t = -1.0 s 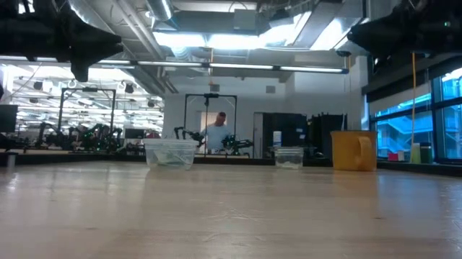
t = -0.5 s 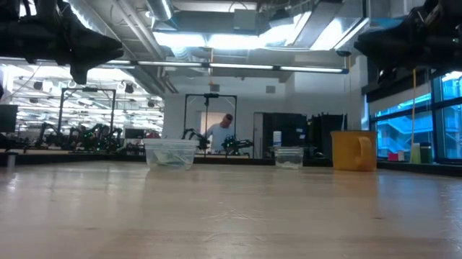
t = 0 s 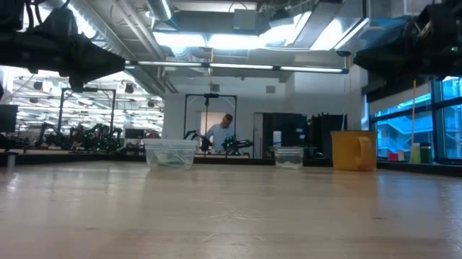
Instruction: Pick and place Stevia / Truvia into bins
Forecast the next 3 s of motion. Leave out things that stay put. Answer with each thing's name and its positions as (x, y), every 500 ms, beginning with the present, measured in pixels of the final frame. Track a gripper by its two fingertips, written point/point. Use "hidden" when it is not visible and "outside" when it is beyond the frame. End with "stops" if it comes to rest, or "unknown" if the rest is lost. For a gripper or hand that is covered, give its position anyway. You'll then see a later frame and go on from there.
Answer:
robot's right gripper: (354, 57)/(352, 62) (352, 80)/(350, 84) stops

